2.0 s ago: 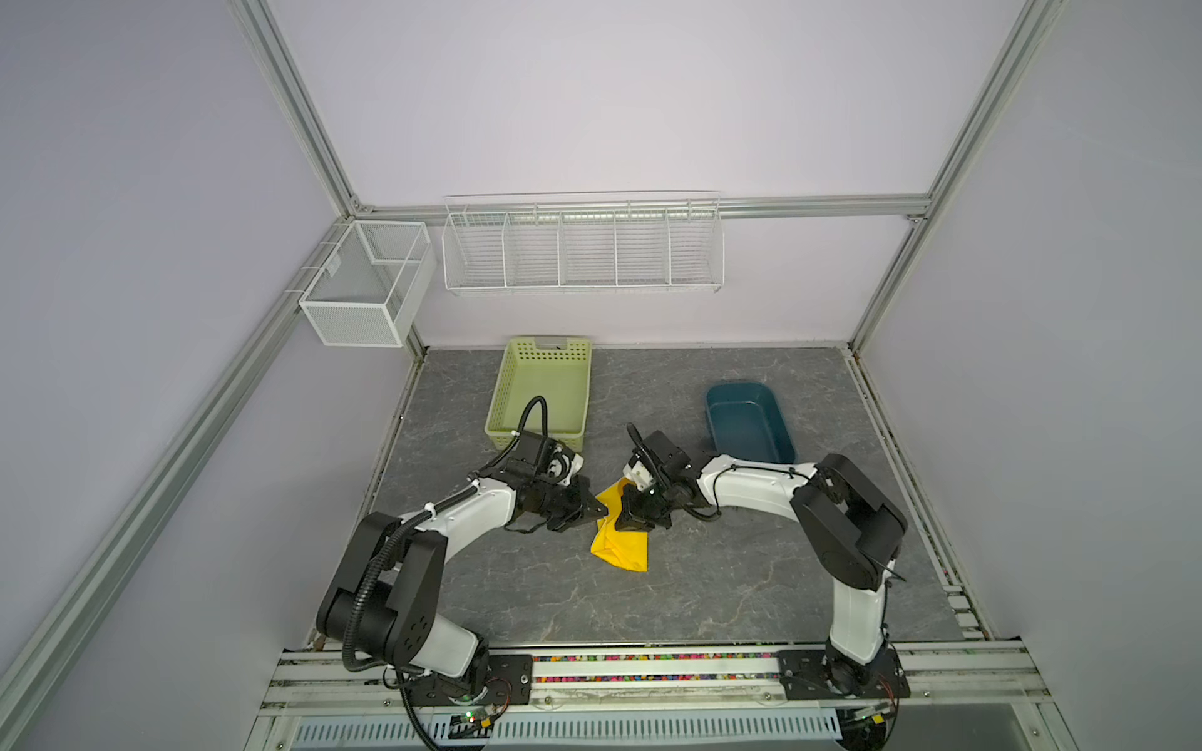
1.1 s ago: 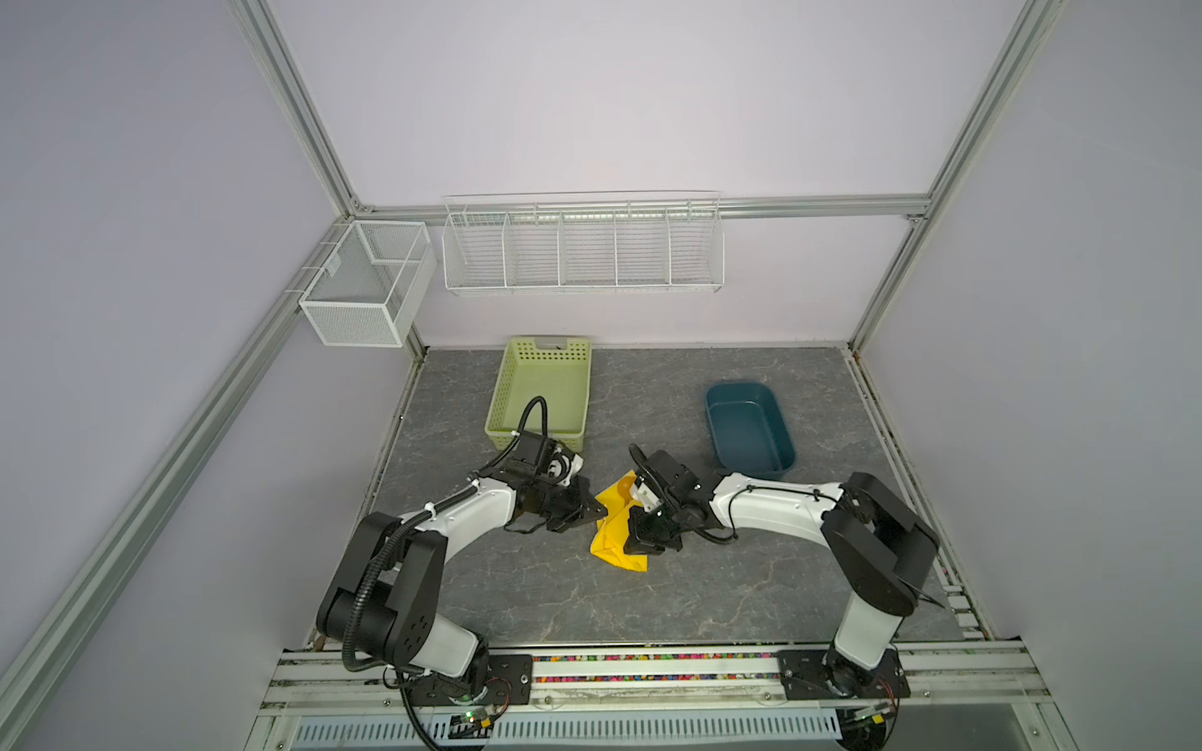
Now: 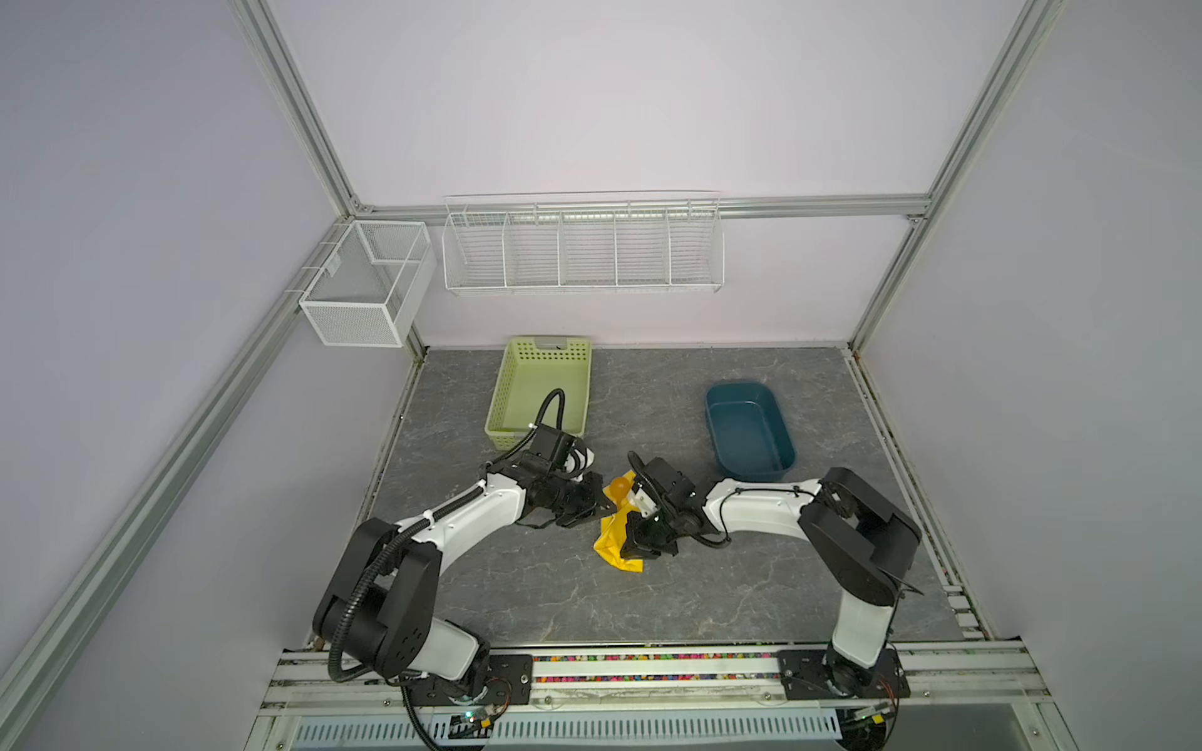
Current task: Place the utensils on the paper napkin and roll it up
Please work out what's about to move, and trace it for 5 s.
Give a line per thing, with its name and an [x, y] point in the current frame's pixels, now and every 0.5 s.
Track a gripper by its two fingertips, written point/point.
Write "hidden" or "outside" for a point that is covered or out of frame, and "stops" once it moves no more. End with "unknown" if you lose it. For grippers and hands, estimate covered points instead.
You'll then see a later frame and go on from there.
left gripper: [610, 514]/[616, 507] [594, 526]/[601, 518] [594, 526]/[601, 518] [604, 520]/[610, 512] [614, 514]/[620, 506] [617, 513]/[623, 506] [616, 516]/[622, 508] [614, 518]/[622, 511] [628, 521]/[636, 514] [642, 524]/[650, 518] [643, 523]/[650, 518]
right gripper: [620, 554]/[627, 559] [622, 550]/[629, 556] [612, 522]/[620, 528] [615, 527]/[622, 533] [617, 532]/[625, 538] [620, 533]/[627, 539] [626, 533]/[632, 540] [631, 533]/[637, 541] [631, 541]/[637, 548] stops

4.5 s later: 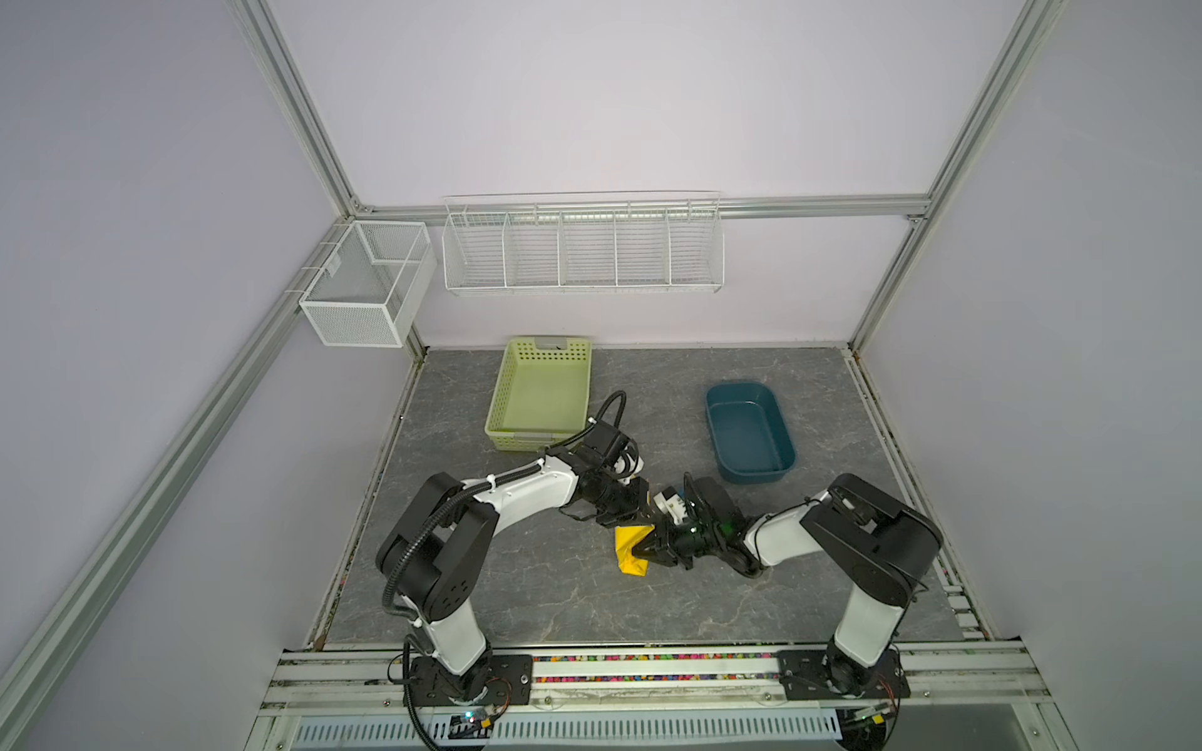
yellow paper napkin: [633, 531] [635, 531] [637, 531] [639, 532] [643, 537] [646, 539] [645, 541] [643, 546] [647, 550] [654, 553] [659, 554]
left gripper: [642, 524]/[650, 518] [643, 523]/[650, 518] [644, 522]/[651, 517] [644, 522]/[652, 517] [646, 523]/[653, 518] [639, 511]/[648, 505] [644, 494]/[653, 489] [651, 506]/[661, 504] [648, 519]/[657, 517] stops
right gripper: [631, 548]/[637, 556] [630, 545]/[637, 554] [630, 542]/[638, 552] [632, 541]/[641, 552] [645, 553]/[653, 561] [651, 562]/[658, 570] [652, 569]/[659, 575] [652, 572]/[660, 577] [658, 573]/[666, 578] [670, 573]/[678, 578] [674, 576]/[682, 582]

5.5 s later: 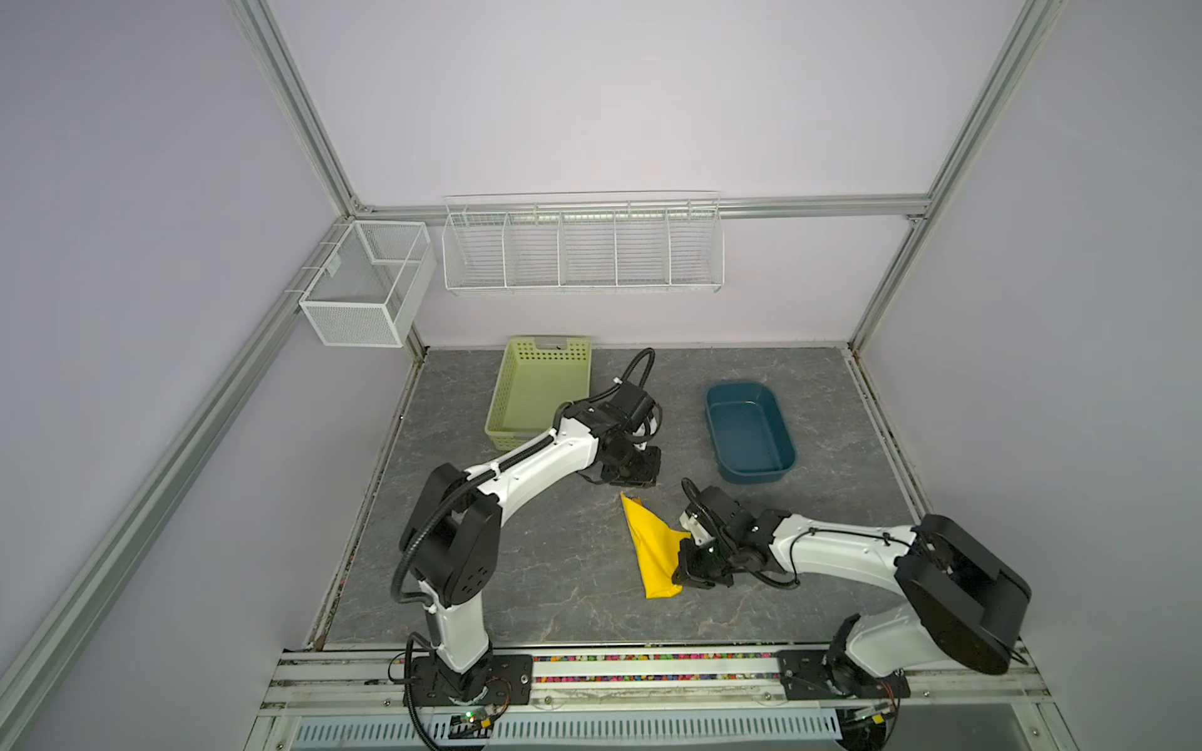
yellow paper napkin: [654, 548] [654, 554] [650, 556] [648, 554] [641, 550] [635, 548] [627, 551] [618, 554] stops
left gripper: [644, 486]/[654, 484] [641, 544]/[650, 541] [642, 557]/[652, 553] [639, 558]/[648, 552] [623, 535]/[630, 527] [604, 528]/[613, 520] [609, 538]/[619, 529] [615, 549]/[626, 538] [596, 557]/[606, 549] [595, 563]/[604, 557] [597, 567]/[606, 561]
right gripper: [672, 578]/[680, 584] [667, 580]/[675, 586] [665, 578]/[673, 584] [667, 573]/[674, 580] [656, 553]/[664, 563] [643, 545]/[652, 553] [654, 546]/[663, 553] [667, 547]/[676, 555] [666, 547]/[675, 554] [631, 546]/[641, 552] [616, 545]/[626, 551]

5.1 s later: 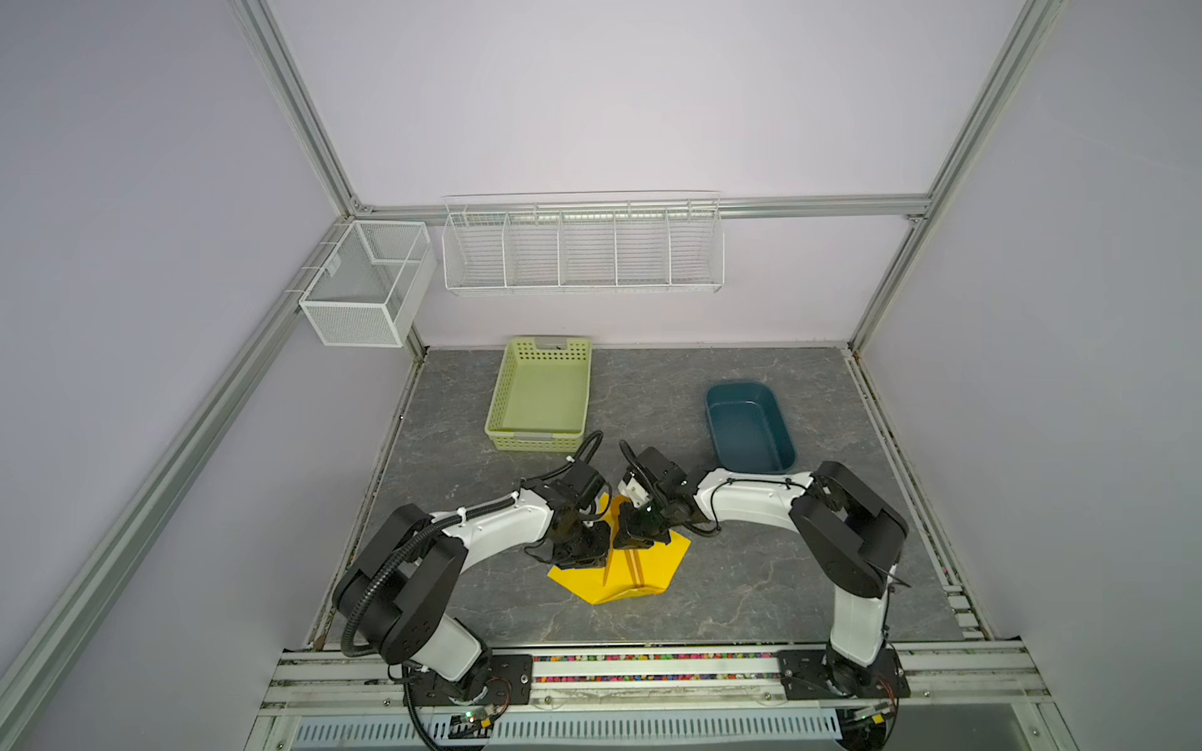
left gripper: [597, 567]/[607, 561] [599, 567]/[608, 561] [603, 566]/[612, 560] [607, 565]/[616, 559] [612, 561]/[622, 554] [618, 552]/[627, 544] [624, 554]/[633, 546] [625, 570]/[634, 564] stops
right gripper: [614, 544]/[624, 550] [610, 541]/[620, 546] [645, 558]/[654, 564] [680, 575]/[687, 582] [672, 591]/[682, 597] [655, 593]/[665, 599] [640, 573]/[650, 578] [650, 565]/[659, 570] [672, 563]/[682, 571] [654, 541]/[667, 550] [654, 521]/[665, 530]

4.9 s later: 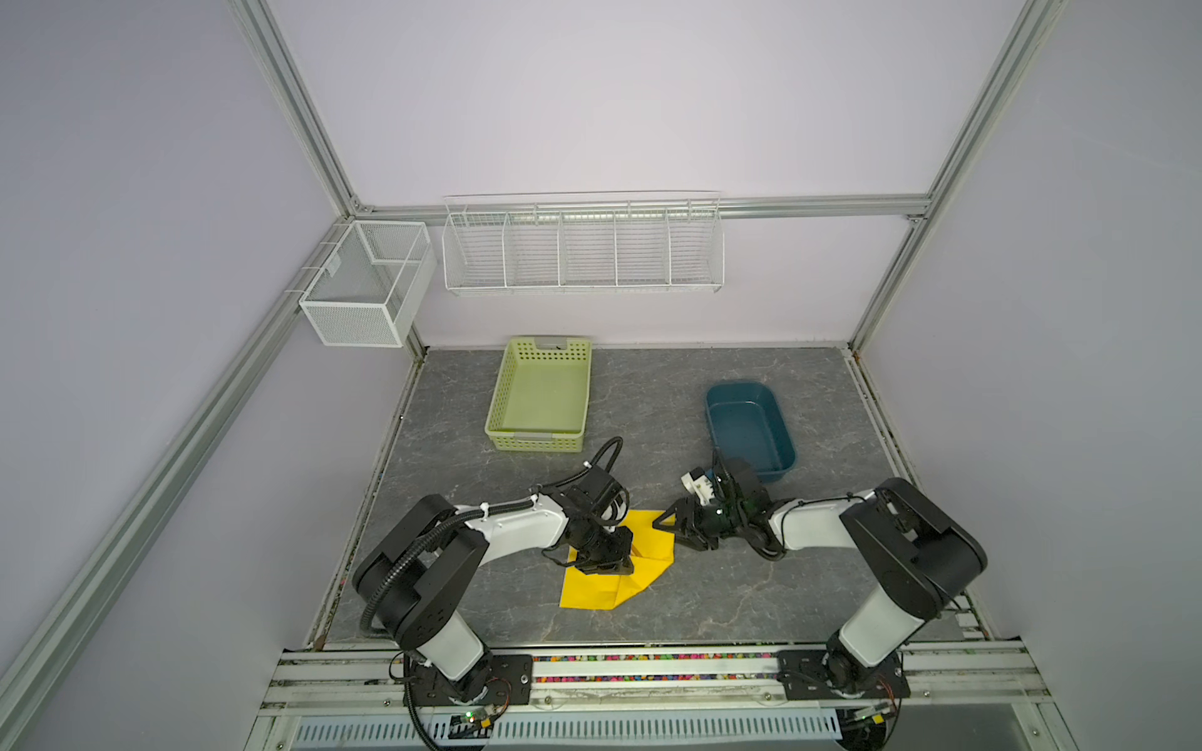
yellow paper napkin: [618, 558] [618, 558] [633, 543] [635, 543] [635, 543] [639, 546] stops
orange plastic spoon: [627, 539] [627, 539] [644, 526] [652, 529] stops
left gripper: [624, 575]/[633, 569] [624, 575]/[633, 569] [620, 571]/[629, 565] [625, 569]/[634, 563] [635, 566]/[644, 558] [649, 575]/[660, 572] [635, 561]/[645, 556] [628, 554]/[639, 548] stops
right gripper: [652, 522]/[663, 531] [661, 516]/[670, 524] [686, 529]/[695, 537] [676, 541]/[686, 549] [679, 547]/[689, 555] [689, 556]/[699, 563] stops

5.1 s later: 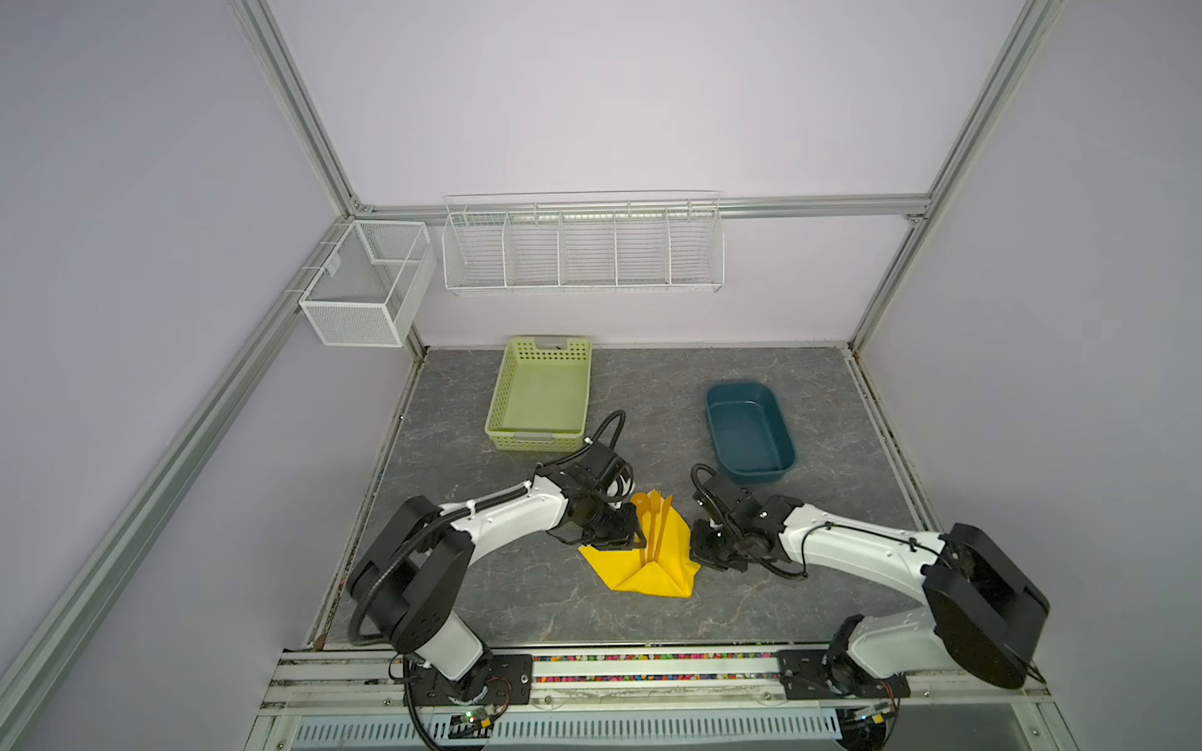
left gripper: [637, 550]/[646, 543] [646, 571]/[657, 565] [649, 582]/[660, 577] [645, 580]/[656, 575] [646, 580]/[657, 574] [645, 580]/[656, 572] [632, 575]/[643, 568] [620, 575]/[630, 567] [610, 580]/[619, 572] [589, 553]/[598, 544] [580, 550]/[590, 543]
right gripper: [691, 558]/[701, 565] [691, 558]/[701, 565] [690, 555]/[699, 562] [681, 550]/[690, 558] [667, 550]/[676, 557] [657, 548]/[666, 555] [648, 542]/[657, 550] [637, 540]/[646, 547] [623, 544]/[633, 550] [620, 548]/[629, 553] [614, 546]/[624, 552]

